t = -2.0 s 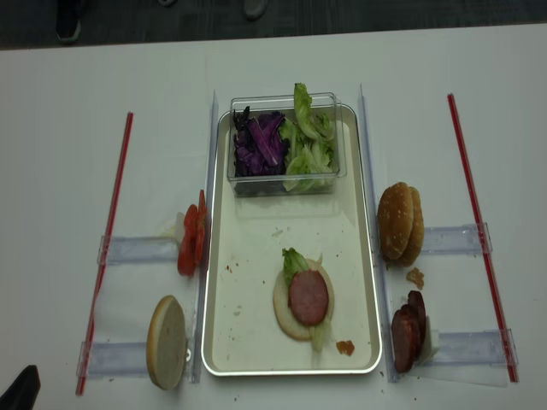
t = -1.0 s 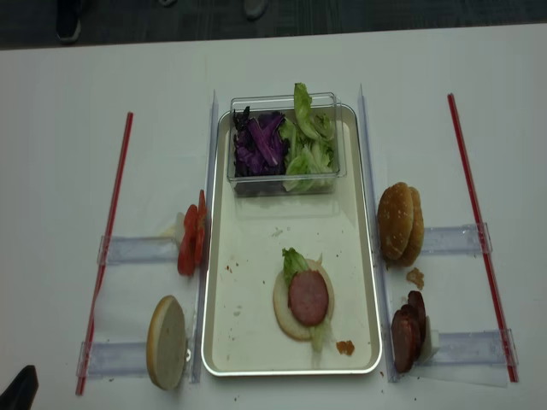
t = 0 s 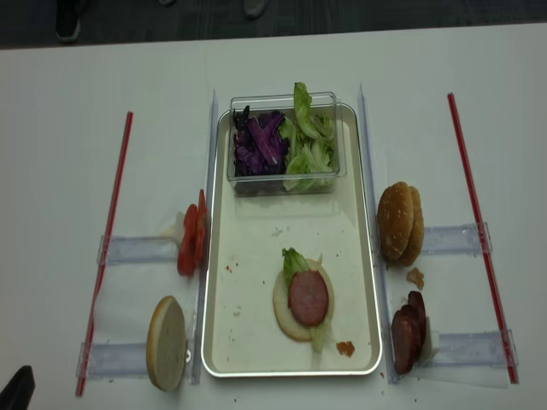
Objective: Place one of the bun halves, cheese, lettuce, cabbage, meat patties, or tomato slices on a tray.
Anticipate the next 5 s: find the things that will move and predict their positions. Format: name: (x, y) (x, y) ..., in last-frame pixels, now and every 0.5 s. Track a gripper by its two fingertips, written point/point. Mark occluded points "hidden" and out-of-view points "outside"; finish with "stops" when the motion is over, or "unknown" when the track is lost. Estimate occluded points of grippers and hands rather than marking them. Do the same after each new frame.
robot's left gripper: outside outside outside outside/(3, 242) outside/(38, 181) (27, 128)/(66, 127) (51, 98)/(87, 97) (67, 98)/(101, 95) (88, 102)/(120, 95) (147, 99)/(179, 94) (219, 92)/(250, 87)

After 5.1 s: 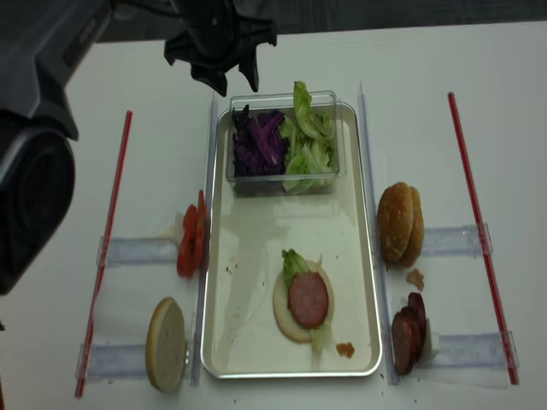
purple cabbage strip: (262, 142) (262, 142) (263, 142) (263, 143) (261, 143) (260, 143) (258, 139) (257, 132) (256, 126) (258, 119) (260, 120)
robot's left gripper: (233, 91)/(264, 86) (250, 112)/(279, 105) (256, 132)/(285, 124) (256, 141)/(283, 135) (260, 140)/(278, 136) (262, 139)/(273, 137) (264, 137)/(268, 137) (262, 124)/(265, 124) (262, 102)/(266, 102) (280, 98)/(283, 99) (271, 109)/(274, 110)

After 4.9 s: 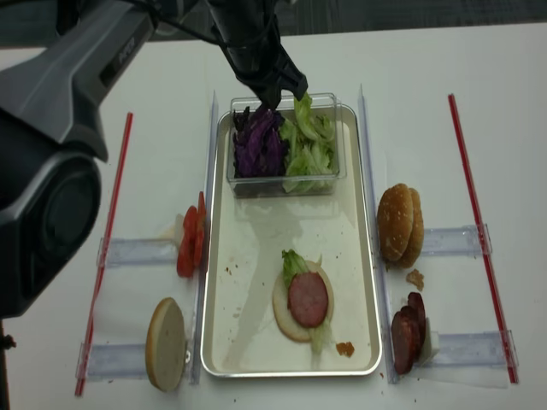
purple cabbage strip: (260, 114) (259, 138) (257, 163) (241, 225) (236, 272) (255, 292) (277, 295) (300, 281) (303, 280) (305, 282) (306, 283)
robot's left gripper: (279, 102)/(282, 103) (260, 116)/(264, 117) (272, 166)/(276, 168) (249, 229)/(252, 231) (245, 272)/(248, 274) (276, 296)/(278, 299) (303, 288)/(305, 291) (334, 279)/(336, 283) (331, 273)/(332, 277) (336, 280)/(338, 283) (336, 281)/(337, 284)

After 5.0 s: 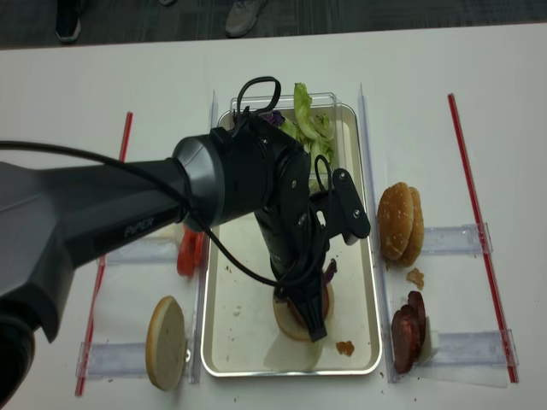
robot's left gripper: (336, 280)/(337, 284) (334, 280)/(336, 284) (329, 273)/(339, 291) (323, 267)/(341, 294) (322, 260)/(344, 288) (321, 221)/(350, 244) (267, 197)/(303, 205) (244, 185)/(280, 192) (177, 158)/(212, 162) (88, 137)/(123, 137) (49, 137)/(85, 136)

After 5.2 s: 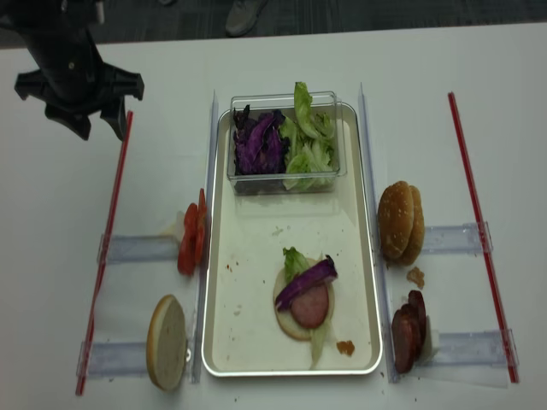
robot's left gripper: (48, 136)/(84, 135) (24, 168)/(64, 168) (2, 217)/(46, 216) outside/(27, 290) outside/(16, 349) outside/(22, 388) outside/(28, 378) outside/(30, 374) outside/(13, 369) outside outside

